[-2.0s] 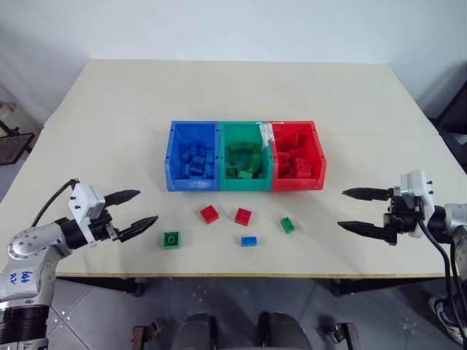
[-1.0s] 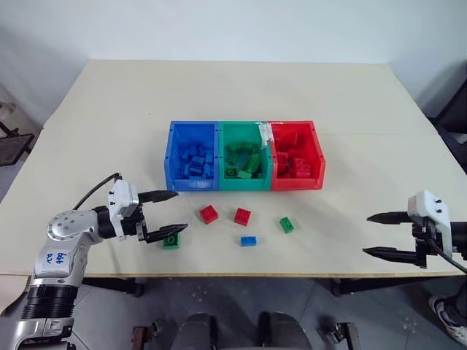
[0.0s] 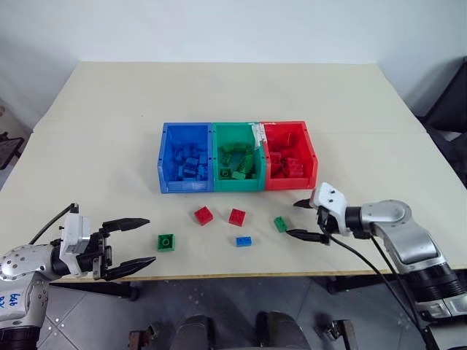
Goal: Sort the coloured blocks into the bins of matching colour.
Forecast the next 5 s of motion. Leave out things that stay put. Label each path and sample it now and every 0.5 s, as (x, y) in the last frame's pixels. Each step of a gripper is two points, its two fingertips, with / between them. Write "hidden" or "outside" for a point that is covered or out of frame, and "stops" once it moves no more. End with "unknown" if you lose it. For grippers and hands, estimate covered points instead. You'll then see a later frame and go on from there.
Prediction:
small green block: (280, 224) (279, 224) (278, 182) (244, 149) (240, 157) (237, 157) stops
small blue block: (244, 241) (244, 241) (244, 241) (246, 241) (247, 242) (246, 241) (246, 241) (246, 241) (248, 219) (231, 186) (213, 176)
left gripper: (150, 221)/(156, 258) (152, 215)/(159, 252) (149, 209)/(157, 245) (136, 178)/(157, 204) (146, 178)/(162, 209) (155, 212)/(156, 248) (156, 224)/(155, 261) (150, 232)/(151, 271) (142, 217)/(150, 251) (141, 209)/(152, 242) (145, 211)/(154, 244)
right gripper: (293, 205)/(285, 232) (273, 211)/(269, 235) (273, 175)/(269, 192) (240, 141)/(231, 155) (267, 158)/(258, 190) (323, 228)/(327, 261) (290, 219)/(291, 251) (241, 228)/(244, 260) (243, 214)/(243, 227) (242, 184)/(240, 200) (250, 178)/(247, 202)

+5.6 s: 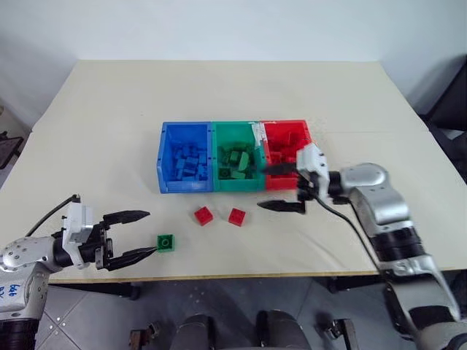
small green block: (234, 157) (238, 157) (238, 157) (238, 157) (237, 157) (235, 157) (238, 157) (239, 157) (239, 157) (240, 157) (245, 156)
small blue block: (191, 163) (194, 163) (195, 163) (194, 163) (193, 163) (192, 163) (194, 163) (196, 163) (196, 163) (197, 162) (201, 161)
red square block: (236, 217) (239, 217) (240, 217) (240, 217) (250, 207) (290, 157) (282, 152) (283, 156) (283, 157) (285, 157) (289, 157)
left gripper: (150, 213)/(158, 248) (153, 211)/(158, 245) (150, 211)/(156, 246) (147, 217)/(154, 253) (146, 217)/(154, 253) (151, 201)/(161, 236) (160, 177)/(172, 212) (156, 185)/(169, 219) (149, 198)/(163, 231) (167, 199)/(182, 230) (199, 199)/(213, 226)
right gripper: (260, 171)/(257, 204) (306, 194)/(308, 227) (291, 195)/(291, 226) (241, 204)/(240, 231) (238, 200)/(236, 215) (282, 148)/(276, 163) (293, 133)/(279, 156) (302, 153)/(293, 181) (309, 179)/(309, 212) (309, 190)/(313, 226) (309, 192)/(314, 229)

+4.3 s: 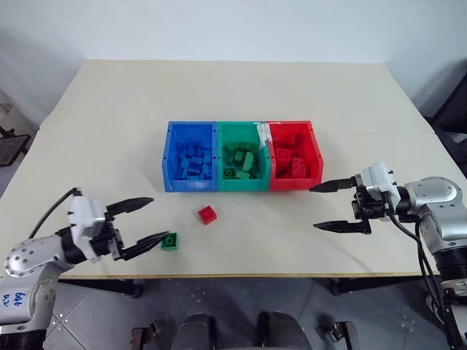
small green block: (239, 157) (243, 156) (249, 156) (252, 156) (255, 157) hidden hidden (249, 156) (247, 156) (244, 156) (242, 156)
small blue block: (196, 163) (200, 162) (206, 160) (209, 160) (211, 160) (210, 160) (208, 160) (206, 160) (204, 160) (201, 161) (199, 161)
red square block: (283, 157) (287, 157) (294, 158) (296, 159) (299, 159) (298, 159) (295, 159) (294, 158) (291, 158) (287, 157) (286, 157)
red square block: (207, 215) (210, 214) (221, 209) (250, 186) (278, 163) (302, 147) (306, 146) (308, 145) (306, 145) (302, 144) (301, 144)
green square block: (169, 241) (172, 240) (178, 237) hidden hidden hidden hidden (179, 241) (177, 241) stops
left gripper: (154, 199)/(169, 232) (186, 199)/(201, 228) (216, 194)/(231, 220) (246, 173)/(262, 195) (276, 152)/(293, 170) (291, 142)/(310, 158) (269, 155)/(288, 179) (221, 179)/(240, 209) (133, 219)/(155, 246) (125, 229)/(145, 257) (169, 227)/(185, 253)
right gripper: (309, 190)/(313, 225) (309, 191)/(313, 228) (314, 194)/(318, 231) (329, 191)/(325, 224) (344, 188)/(333, 218) (349, 183)/(335, 213) (339, 179)/(327, 210) (322, 178)/(318, 213) (306, 182)/(311, 217) (304, 184)/(310, 219) (307, 185)/(313, 219)

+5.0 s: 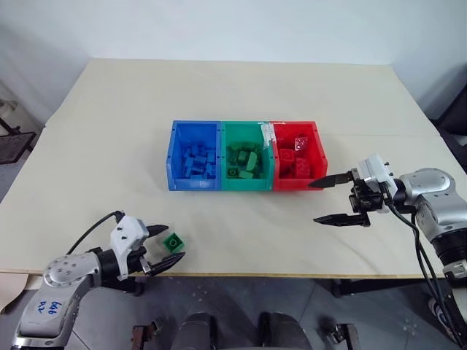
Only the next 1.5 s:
red square block: (286, 157) (290, 157) (293, 158) (296, 158)
red square block: (301, 144) (305, 144) (308, 145) (312, 146)
green square block: (174, 244) (205, 206) (237, 169) (260, 139)
left gripper: (169, 227)/(185, 253) (200, 193)/(217, 214) (232, 159)/(249, 174) (259, 128)/(276, 140)
right gripper: (307, 185)/(313, 219) (315, 187)/(317, 221) (323, 189)/(321, 223) (330, 192)/(324, 225)

